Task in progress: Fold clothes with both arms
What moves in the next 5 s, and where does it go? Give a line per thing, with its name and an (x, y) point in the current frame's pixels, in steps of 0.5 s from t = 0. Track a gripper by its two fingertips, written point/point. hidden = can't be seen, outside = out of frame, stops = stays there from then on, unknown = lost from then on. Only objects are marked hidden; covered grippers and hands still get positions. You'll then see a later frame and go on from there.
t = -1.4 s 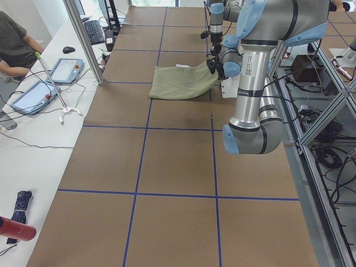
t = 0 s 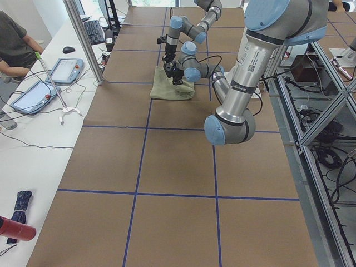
robot's left gripper: (173, 84)/(173, 84) (162, 86)/(161, 85) (150, 93)/(146, 85) (147, 96)/(144, 85) (135, 106)/(135, 94) (122, 135)/(130, 123) (120, 167)/(134, 154) (135, 181)/(148, 166) (146, 199)/(155, 181) (148, 194)/(154, 175) (146, 192)/(153, 173)
robot's right gripper: (167, 67)/(167, 67) (163, 69)/(163, 69) (158, 71)/(162, 69) (151, 66)/(159, 63) (145, 52)/(150, 48) (147, 27)/(149, 22) (162, 13)/(161, 8) (168, 10)/(166, 5) (172, 9)/(172, 5) (179, 7)/(179, 4) (179, 6)/(179, 2)

